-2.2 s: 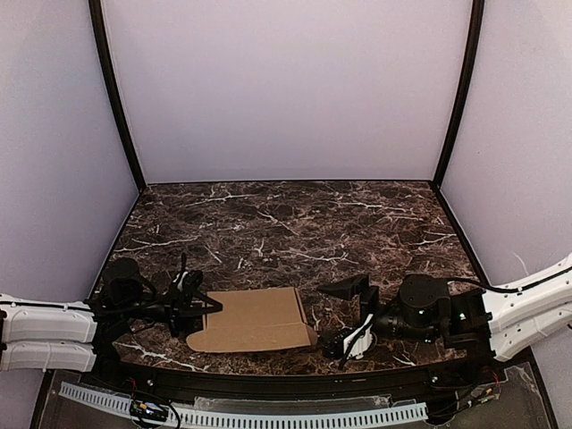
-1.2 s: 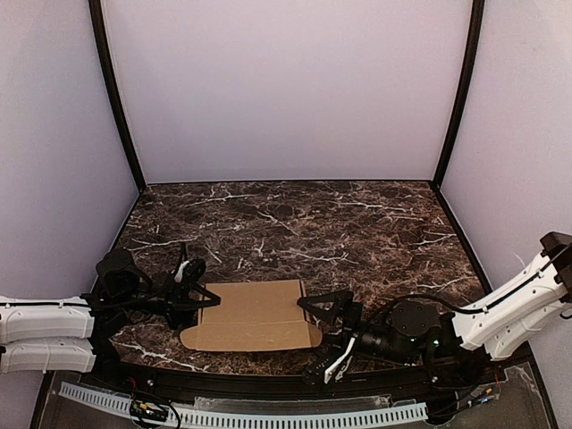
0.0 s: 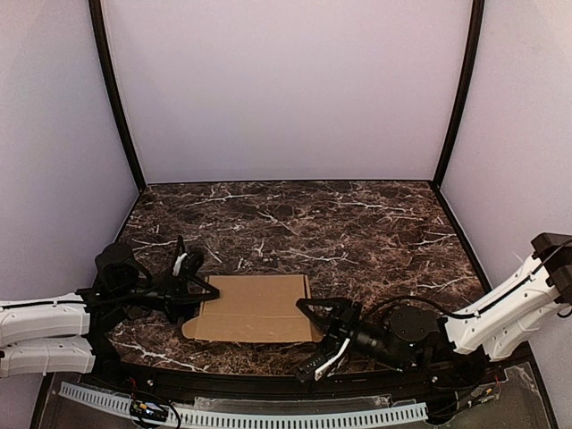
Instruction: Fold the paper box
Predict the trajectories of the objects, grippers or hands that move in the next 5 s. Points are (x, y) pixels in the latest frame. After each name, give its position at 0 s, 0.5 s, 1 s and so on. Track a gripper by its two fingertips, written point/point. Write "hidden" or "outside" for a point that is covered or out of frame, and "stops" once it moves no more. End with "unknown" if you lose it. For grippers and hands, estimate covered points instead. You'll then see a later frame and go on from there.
brown cardboard box: (255, 309) (273, 298) (279, 308) (281, 315) stops
robot's left gripper: (222, 314)/(217, 294) (202, 276)/(209, 263) (195, 258)/(210, 259) (214, 278)/(227, 285) (221, 287)/(231, 292) (226, 291)/(234, 295) (234, 296)/(239, 297) (238, 298)/(239, 298) stops
robot's right gripper: (298, 319)/(298, 304) (316, 313)/(316, 291) (321, 315)/(321, 293) (321, 331)/(320, 313) (319, 331)/(318, 313) (317, 327)/(316, 309) stops

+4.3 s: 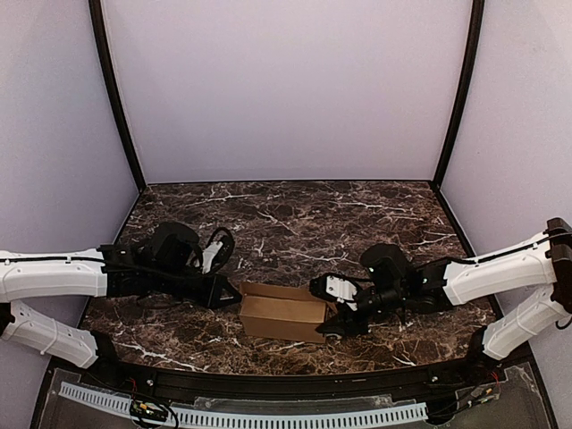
robot's left gripper: (241, 299)/(241, 300) (239, 300)/(239, 300) (238, 301)/(238, 301) (238, 315)/(238, 315) (232, 308)/(240, 311) (230, 289)/(249, 296) (238, 290)/(246, 293) (243, 288)/(247, 290) stops
robot's right gripper: (318, 329)/(319, 310) (317, 327)/(319, 308) (317, 327)/(319, 308) (315, 324)/(319, 305) (316, 323)/(319, 305) (316, 324)/(319, 305) (316, 324)/(320, 305) (316, 324)/(319, 306) (315, 324)/(319, 306) (313, 327)/(319, 303) (315, 320)/(325, 289)

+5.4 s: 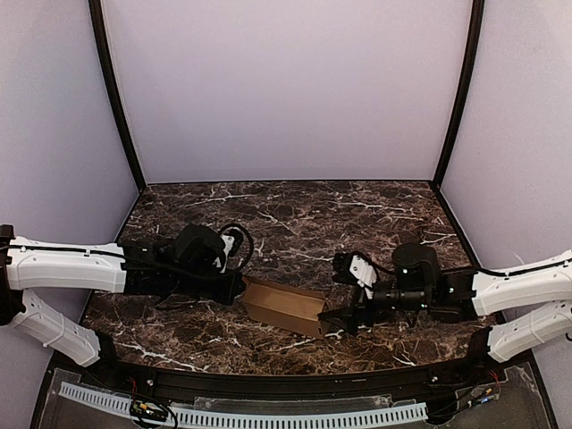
brown cardboard box: (283, 307) (278, 299) (279, 298) (279, 298) (281, 297) (282, 295) (283, 293) (285, 290) stops
robot's right gripper: (320, 316)/(333, 279) (329, 293)/(349, 264) (315, 279)/(327, 265) (318, 283)/(326, 274) (321, 283)/(324, 281) (321, 277)/(321, 277) (318, 276)/(319, 276) (318, 270)/(318, 270) (314, 265)/(314, 265) stops

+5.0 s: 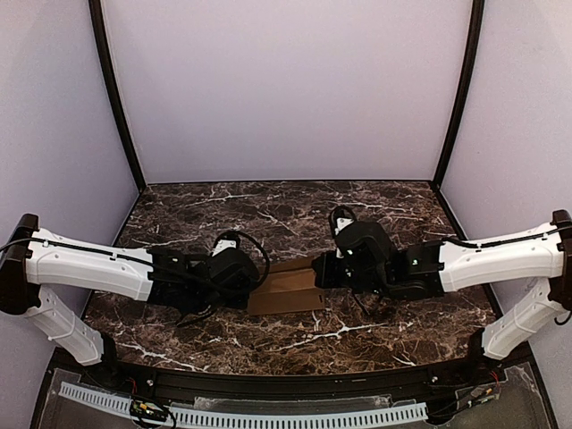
brown cardboard box: (285, 288) (286, 299) (287, 298) (287, 298) (288, 300) (289, 303) (290, 305) (290, 308) (286, 309) (284, 323) (281, 328)
robot's left gripper: (239, 285)/(240, 285) (244, 286)/(245, 286) (245, 286)/(246, 286) (246, 287)/(246, 287) (247, 287)/(247, 287) (248, 288)/(248, 288) (244, 298)/(257, 300) (237, 299)/(254, 307) (258, 288)/(259, 288) (260, 314)/(260, 314) (253, 319)/(253, 319)
robot's right gripper: (312, 265)/(312, 265) (326, 287)/(326, 287) (323, 282)/(323, 282) (324, 283)/(324, 283) (327, 287)/(327, 287) (327, 293)/(327, 293) (330, 296)/(330, 296) (332, 295)/(332, 294) (326, 297)/(326, 297) (323, 299)/(323, 299) (317, 305)/(326, 299)

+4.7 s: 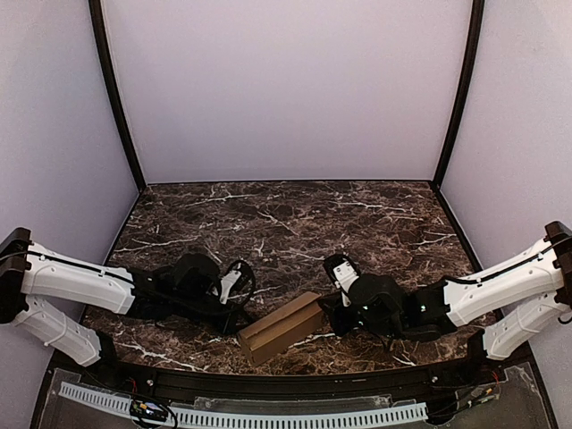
brown cardboard box: (282, 328) (281, 328) (280, 328) (282, 338) (284, 346) (284, 346) (289, 349) (299, 342) (301, 339) stops
robot's left gripper: (254, 325)/(254, 325) (252, 296)/(252, 296) (267, 294)/(268, 295) (271, 328)/(271, 328) (275, 326)/(276, 327) (286, 330)/(289, 331) (297, 344)/(298, 345) (302, 342)/(302, 343) (302, 341)/(302, 342) (302, 340)/(302, 340) (291, 335)/(291, 335)
robot's right gripper: (319, 302)/(324, 299) (317, 305)/(329, 295) (314, 284)/(314, 284) (289, 305)/(289, 305) (290, 311)/(290, 311) (288, 310)/(288, 310) (291, 311)/(291, 311) (316, 295)/(316, 295) (325, 302)/(325, 302) (327, 307)/(328, 307) (309, 319)/(309, 319)

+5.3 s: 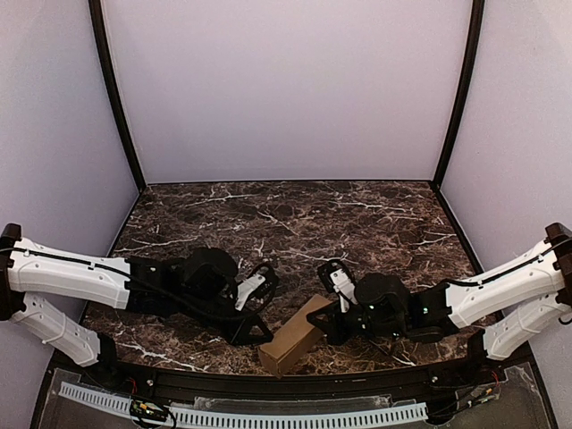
brown cardboard box: (297, 335) (295, 334) (294, 335) (298, 332) (299, 331) (299, 331) (299, 331) (286, 326) (274, 319) (271, 313) (274, 309)
robot's left gripper: (271, 338)/(272, 339) (270, 345)/(271, 346) (279, 364)/(279, 364) (272, 334)/(274, 336) (263, 293)/(274, 301) (237, 273)/(266, 286) (235, 285)/(263, 294) (253, 302)/(275, 308) (256, 307)/(278, 312) (257, 301)/(281, 305) (270, 295)/(295, 298)
robot's right gripper: (309, 319)/(309, 319) (307, 319)/(307, 319) (307, 318)/(307, 318) (310, 314)/(310, 314) (341, 309)/(341, 309) (352, 340)/(352, 340) (327, 341)/(327, 341) (304, 326)/(304, 326) (280, 311)/(280, 312) (277, 303)/(277, 303) (305, 297)/(306, 297)

